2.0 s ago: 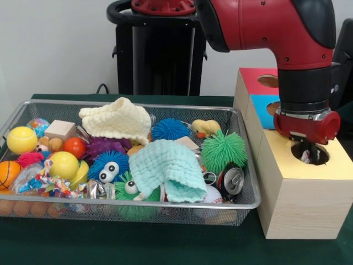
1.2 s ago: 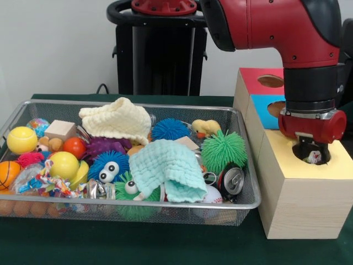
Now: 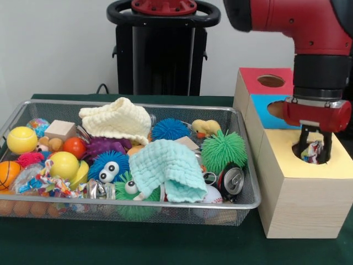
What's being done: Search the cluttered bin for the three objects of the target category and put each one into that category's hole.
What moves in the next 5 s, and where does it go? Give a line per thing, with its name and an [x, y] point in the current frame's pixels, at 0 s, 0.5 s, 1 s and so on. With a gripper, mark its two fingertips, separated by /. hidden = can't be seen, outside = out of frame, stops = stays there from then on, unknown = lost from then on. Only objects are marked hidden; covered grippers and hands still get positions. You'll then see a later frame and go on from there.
crumpled multicoloured paper: [312, 153] [303, 153] stops
mint green cloth: [167, 169] [167, 169] [167, 169] [167, 169] [167, 169] [167, 169] [157, 168] [159, 169] stops
gripper: [313, 165]/[301, 162] [311, 133]/[296, 129] [300, 127]/[279, 119] [292, 128]/[271, 121] [278, 133]/[257, 126] [206, 154]/[185, 148] [147, 163]/[127, 156] [157, 169]/[138, 164] [162, 169]/[142, 164] [152, 156]/[132, 150] [160, 155]/[139, 149]

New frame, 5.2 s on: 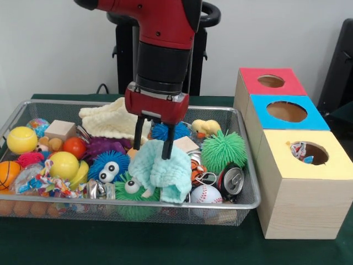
gripper: [159, 157]/[138, 151] [156, 176]/[135, 172] [131, 181]/[109, 177] [115, 182]/[92, 178] [117, 180]/[93, 176] [117, 185]/[94, 182] [99, 188]/[76, 185] [93, 187]/[71, 185] [99, 188]/[76, 186] [100, 185]/[77, 184] [72, 166]/[46, 164]

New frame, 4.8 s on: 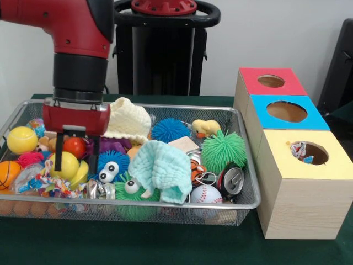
crumpled multicoloured paper: [56, 183] [56, 183] [56, 183] [56, 183] [56, 183] [56, 183] [56, 183] [56, 183] [54, 184] [51, 185] [49, 185]
crushed silver can: [101, 193] [101, 193] [101, 193] [101, 193] [101, 193] [101, 193] [101, 193] [101, 193] [99, 192] [94, 190] [90, 188]
gripper: [85, 173]/[60, 172] [56, 157]/[29, 155] [77, 166]/[52, 165] [114, 176]/[91, 177] [108, 172]/[86, 173] [78, 164]/[55, 164] [76, 166]/[52, 166] [91, 177]/[68, 178] [97, 182]/[75, 184] [81, 180]/[59, 182] [67, 181]/[45, 182]

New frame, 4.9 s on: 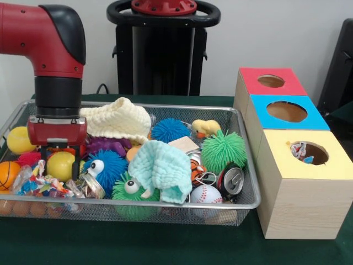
crumpled multicoloured paper: [49, 185] [47, 185] [46, 185] [40, 185] [38, 185] [41, 185] [46, 179] [52, 172] [70, 159] [119, 139] [179, 124]
clear plastic wrapper with blue print: [26, 182] [23, 182] [17, 183] [11, 187] [8, 188] [9, 188] [11, 188] stops
gripper: [70, 180]/[48, 181] [65, 183]/[42, 184] [62, 187]/[39, 187] [44, 188]/[39, 189] [35, 189]/[35, 189] [40, 190]/[40, 190] [39, 176]/[39, 176] [43, 164]/[43, 164] [56, 152]/[56, 152] [114, 127]/[114, 127] [170, 112]/[170, 112]

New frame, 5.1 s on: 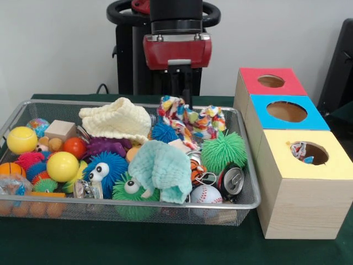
crumpled multicoloured paper: [191, 121] [218, 113] [242, 106] [272, 96] [283, 96] [270, 106] [260, 113] [262, 114] [266, 108] [278, 100] [299, 97]
gripper: [180, 111]/[180, 111] [205, 104]/[205, 104] [233, 95]/[233, 95] [263, 84]/[263, 84] [274, 84]/[274, 84] [261, 94]/[261, 94] [250, 102]/[250, 102] [253, 103]/[253, 103] [257, 94]/[257, 94] [266, 85]/[266, 85] [286, 83]/[286, 83]

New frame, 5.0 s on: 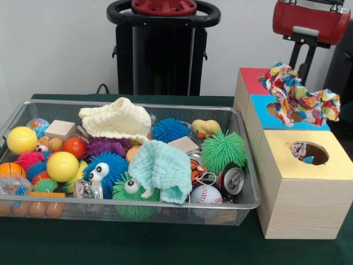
crumpled multicoloured paper: [299, 97] [315, 97] [317, 108] [311, 123] [305, 133] [308, 131] [317, 129] [320, 130] [306, 139] [293, 148] [298, 147]
gripper: [287, 83]/[287, 83] [305, 82]/[305, 82] [306, 94]/[306, 94] [299, 113]/[299, 113] [293, 127]/[293, 127] [298, 131]/[298, 131] [309, 125]/[309, 125] [313, 120]/[313, 120] [298, 131]/[298, 131] [286, 139]/[286, 139] [296, 137]/[296, 137]

